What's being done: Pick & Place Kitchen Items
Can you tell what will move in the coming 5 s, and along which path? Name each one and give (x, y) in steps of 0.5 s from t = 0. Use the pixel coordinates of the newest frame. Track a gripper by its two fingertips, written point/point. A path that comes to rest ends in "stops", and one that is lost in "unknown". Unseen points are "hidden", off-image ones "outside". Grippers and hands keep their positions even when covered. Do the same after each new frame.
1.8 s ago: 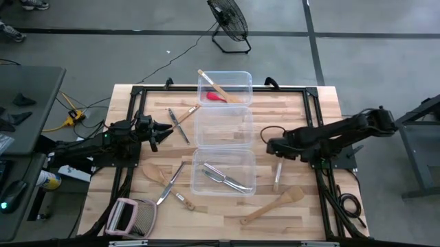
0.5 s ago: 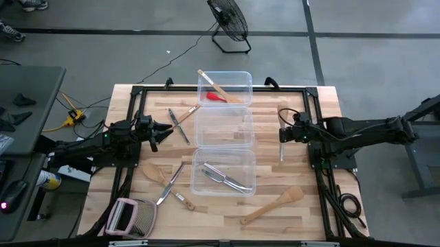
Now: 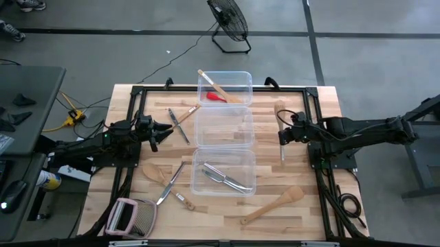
wooden fork: (281, 131) (278, 127) (270, 111) (242, 102) (220, 113) (218, 116) (216, 119) (215, 124) stops
robot's right gripper: (280, 133)/(282, 132) (278, 131)/(280, 130) (269, 116)/(271, 114) (244, 106)/(245, 104) (223, 118)/(224, 115) (219, 121)/(220, 118) (219, 124)/(220, 121) (219, 127)/(220, 124) (219, 128)/(220, 126) (220, 127)/(223, 120) (234, 130)/(236, 122)

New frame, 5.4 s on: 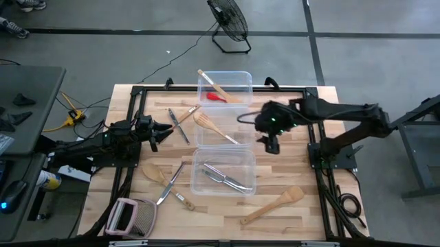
wooden spatula: (275, 204) (275, 204) (275, 204) (275, 204) (275, 204) (275, 204) (275, 205) (275, 209) (274, 220) (273, 217) (274, 211)
robot's right gripper: (257, 140)/(257, 132) (278, 162)/(276, 153) (289, 189)/(284, 181) (286, 207)/(279, 196) (280, 209)/(274, 197) (282, 207)/(277, 198) (280, 205)/(277, 198) (280, 205)/(278, 201) (289, 217)/(288, 213) (283, 220)/(280, 217) (280, 217)/(277, 214)

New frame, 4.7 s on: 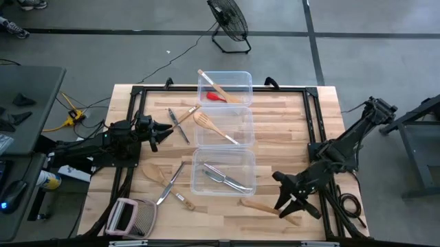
wooden spatula: (272, 211) (275, 211) (278, 212) (266, 191) (254, 170) (246, 149) (244, 128) (242, 106) (234, 99) (223, 101) (219, 105)
robot's right gripper: (279, 215)/(277, 212) (281, 217)/(278, 214) (282, 217)/(278, 213) (277, 212)/(274, 208) (258, 186)/(256, 182) (245, 155)/(243, 151) (240, 130)/(240, 126) (243, 108)/(244, 105) (236, 104)/(238, 102) (222, 104)/(224, 101) (221, 118)/(222, 115)

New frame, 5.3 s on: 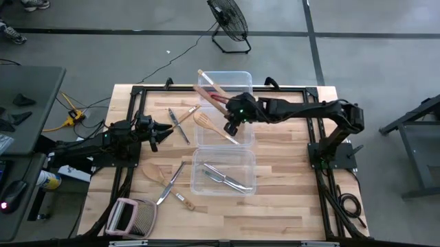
wooden spatula: (219, 108) (220, 115) (221, 116) (221, 123) (221, 125) stops
robot's right gripper: (226, 116)/(227, 113) (225, 122)/(227, 120) (225, 122)/(227, 120) (225, 127)/(227, 124) (225, 129)/(227, 126) (224, 134)/(227, 129) (236, 128)/(238, 122) (257, 136)/(258, 131) (271, 143)/(272, 137) (274, 152)/(272, 146) (277, 153)/(274, 147)

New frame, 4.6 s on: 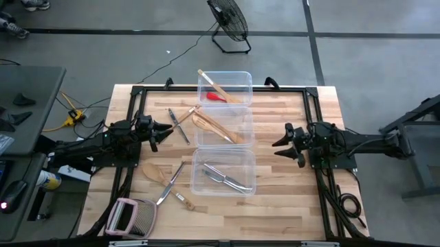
robot's left gripper: (172, 126)/(173, 130) (172, 126)/(173, 130) (172, 126)/(173, 130) (172, 126)/(173, 130) (172, 126)/(173, 130) (172, 126)/(173, 130) (172, 126)/(173, 130) (170, 127)/(171, 131) (171, 127)/(173, 131) (178, 126)/(180, 132) (178, 128)/(182, 126)

